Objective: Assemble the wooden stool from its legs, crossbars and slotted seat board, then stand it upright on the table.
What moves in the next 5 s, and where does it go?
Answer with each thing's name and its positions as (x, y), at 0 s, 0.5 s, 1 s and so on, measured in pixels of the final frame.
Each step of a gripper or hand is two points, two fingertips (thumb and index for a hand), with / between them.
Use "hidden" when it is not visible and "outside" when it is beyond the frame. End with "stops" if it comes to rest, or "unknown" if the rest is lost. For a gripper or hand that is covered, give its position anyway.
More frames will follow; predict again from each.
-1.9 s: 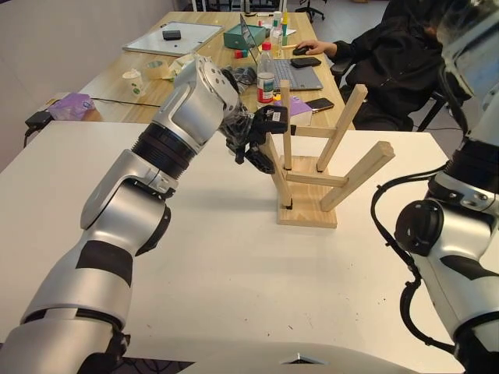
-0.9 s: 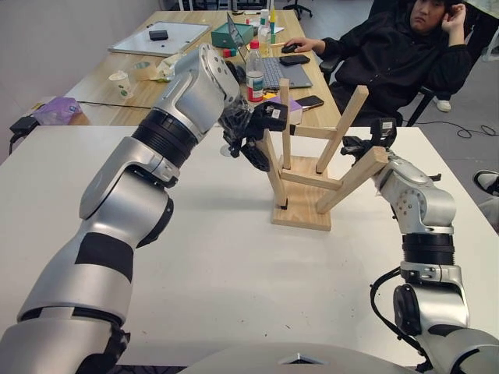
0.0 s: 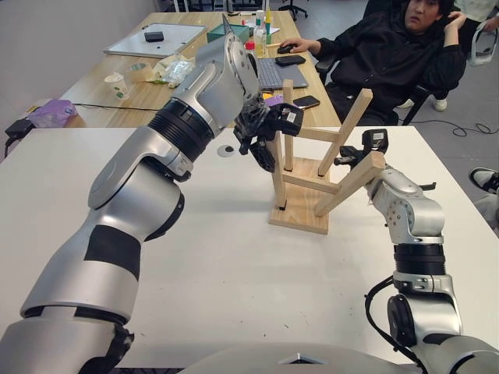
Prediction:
wooden stool: (311, 166) (315, 168) (296, 168) (278, 172) (279, 174) (281, 176) (280, 176) (278, 175) (278, 175) (272, 169) (258, 161)
left gripper: (273, 171)/(282, 162) (277, 174)/(287, 164) (312, 141)/(304, 134) (241, 96)/(234, 85) (220, 163)/(220, 156) (234, 173)/(238, 163) (187, 114)/(226, 112) (140, 56)/(214, 60) (76, 51)/(154, 74) (224, 180)/(230, 179) (230, 201)/(224, 196)
right gripper: (340, 151)/(346, 147) (345, 153)/(351, 149) (312, 162)/(319, 159) (317, 153)/(323, 150) (335, 151)/(342, 146) (321, 154)/(334, 150) (316, 123)/(355, 122) (311, 93)/(376, 93) (377, 8)/(405, 19) (313, 136)/(324, 134) (317, 153)/(324, 149)
hand on the right: (447, 21)/(450, 13) (454, 25)/(455, 18) (450, 11)/(453, 4) (449, 15)/(454, 7) stops

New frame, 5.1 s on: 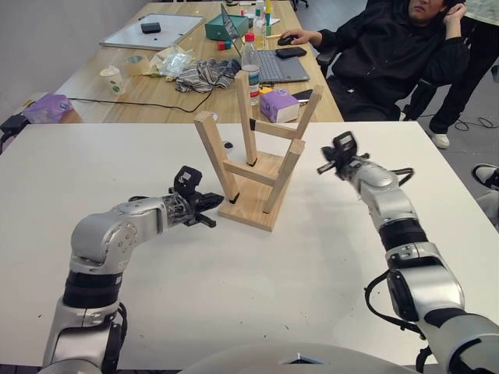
wooden stool: (254, 159) (254, 159) (259, 191) (264, 223) (272, 221) (272, 221) (272, 221) (270, 218) (280, 206) (277, 211) (275, 213)
left gripper: (224, 199)/(218, 196) (276, 207)/(261, 196) (250, 241)/(239, 228) (224, 274)/(218, 259) (210, 262)/(202, 241) (197, 266)/(196, 247) (209, 277)/(207, 256) (229, 262)/(225, 251) (244, 231)/(238, 229) (241, 204)/(236, 207) (195, 199)/(189, 202)
right gripper: (321, 151)/(328, 147) (359, 133)/(366, 129) (374, 124)/(381, 119) (389, 114)/(397, 110) (370, 127)/(378, 125) (355, 255)/(355, 242) (324, 279)/(331, 261) (302, 271)/(309, 258) (295, 209)/(302, 207) (297, 203)/(303, 205) (337, 210)/(342, 212)

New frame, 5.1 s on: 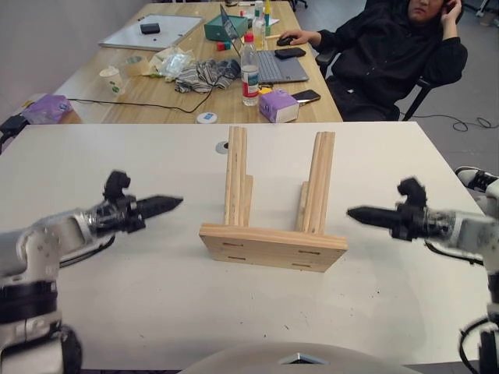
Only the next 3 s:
wooden stool: (275, 213) (275, 213) (275, 213) (277, 200) (278, 176) (277, 150) (277, 129)
left gripper: (183, 199)/(178, 202) (200, 269)/(195, 243) (223, 253)/(218, 233) (218, 233)/(216, 221) (214, 192)/(212, 178) (211, 145)/(210, 125) (208, 108)/(209, 83)
right gripper: (347, 211)/(352, 213) (330, 277)/(334, 244) (315, 263)/(324, 242) (321, 241)/(328, 229) (324, 196)/(328, 196) (323, 143)/(324, 159) (322, 101)/(320, 130)

